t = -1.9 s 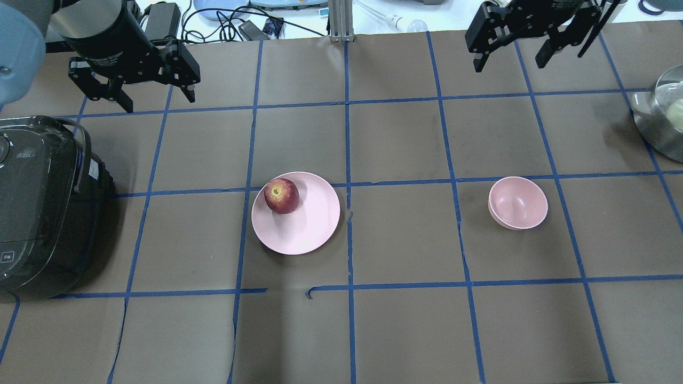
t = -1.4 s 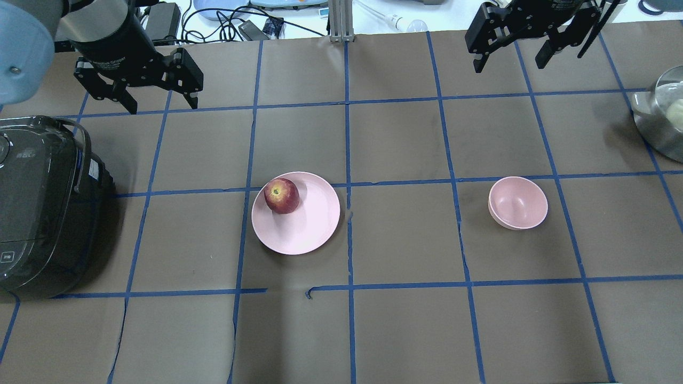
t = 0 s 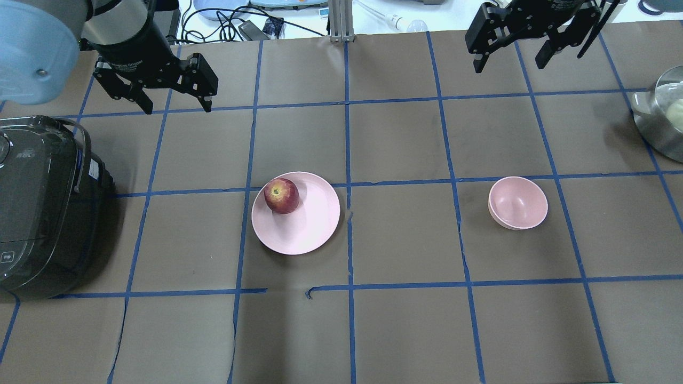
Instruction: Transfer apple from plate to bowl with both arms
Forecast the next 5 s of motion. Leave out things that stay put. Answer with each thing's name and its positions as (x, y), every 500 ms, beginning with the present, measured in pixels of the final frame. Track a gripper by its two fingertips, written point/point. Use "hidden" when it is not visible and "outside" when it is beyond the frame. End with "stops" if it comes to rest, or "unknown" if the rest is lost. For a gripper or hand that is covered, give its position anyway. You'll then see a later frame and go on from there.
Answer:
red apple: (282, 195) (282, 195) (282, 195) (282, 195) (282, 195) (282, 195) (283, 195) (286, 191) (289, 178) (294, 163) (296, 158)
robot's left gripper: (154, 111)/(208, 108) (179, 126)/(228, 121) (221, 147)/(266, 141) (251, 174)/(289, 167) (263, 190)/(301, 183) (266, 198)/(303, 191) (267, 201)/(304, 194) (272, 197)/(302, 192) (276, 181)/(307, 174) (283, 165)/(314, 157) (282, 162)/(314, 155)
robot's right gripper: (480, 67)/(538, 63) (480, 67)/(538, 63) (480, 67)/(538, 63) (479, 68)/(537, 64) (479, 68)/(537, 64) (479, 68)/(537, 64) (479, 68)/(537, 64) (478, 68)/(536, 64) (478, 68)/(535, 64) (479, 68)/(536, 64) (478, 94)/(531, 89)

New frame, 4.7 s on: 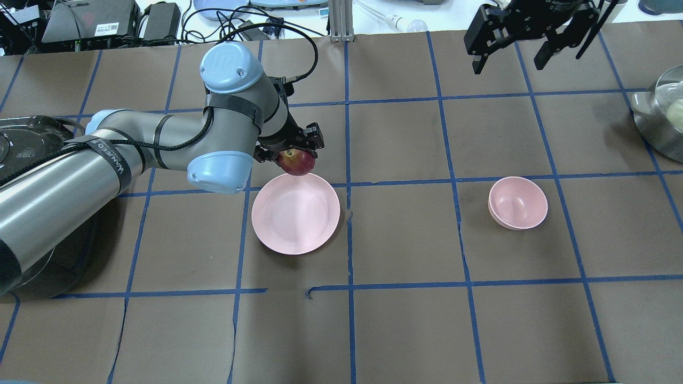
red apple: (297, 158) (295, 158) (293, 158) (292, 158) (292, 158) (292, 158) (292, 157) (295, 158) (317, 159) (362, 162) (387, 180)
small pink bowl: (518, 203) (518, 203) (518, 203) (518, 203) (516, 206) (468, 193) (430, 201) (407, 206) stops
robot's left gripper: (283, 162)/(314, 154) (281, 162)/(313, 155) (279, 161)/(311, 154) (279, 162)/(311, 154) (279, 161)/(311, 154) (279, 161)/(311, 154) (279, 161)/(311, 153) (280, 161)/(311, 153) (303, 165)/(334, 154) (348, 168)/(380, 153) (388, 194)/(418, 177)
robot's right gripper: (479, 69)/(536, 65) (475, 120)/(524, 114) (481, 190)/(519, 188) (485, 214)/(507, 214) (496, 205)/(499, 205) (438, 195)/(440, 195) (395, 207)/(398, 207) (384, 174)/(418, 170) (427, 104)/(475, 104) (484, 105)/(546, 103) (492, 113)/(556, 112)

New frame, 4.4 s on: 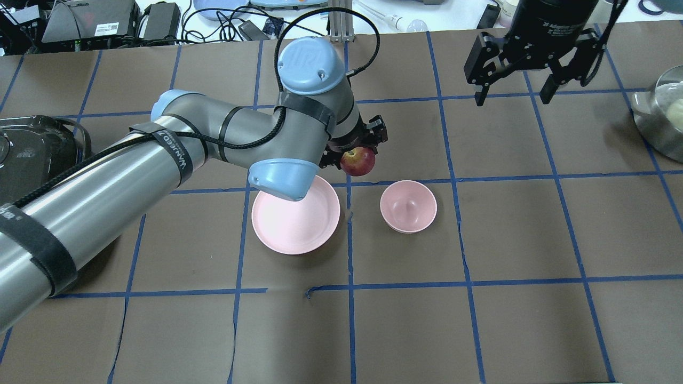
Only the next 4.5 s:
red apple: (357, 159) (383, 177) (408, 195) (412, 202) stops
robot's left gripper: (340, 165)/(373, 151) (384, 190)/(414, 174) (396, 205)/(425, 189) (393, 211)/(425, 194) (386, 202)/(423, 183) (313, 173)/(351, 159) (205, 145)/(251, 138) (149, 119)/(204, 114) stops
robot's right gripper: (479, 100)/(539, 99) (493, 115)/(557, 114) (489, 106)/(551, 105) (483, 99)/(544, 99) stops

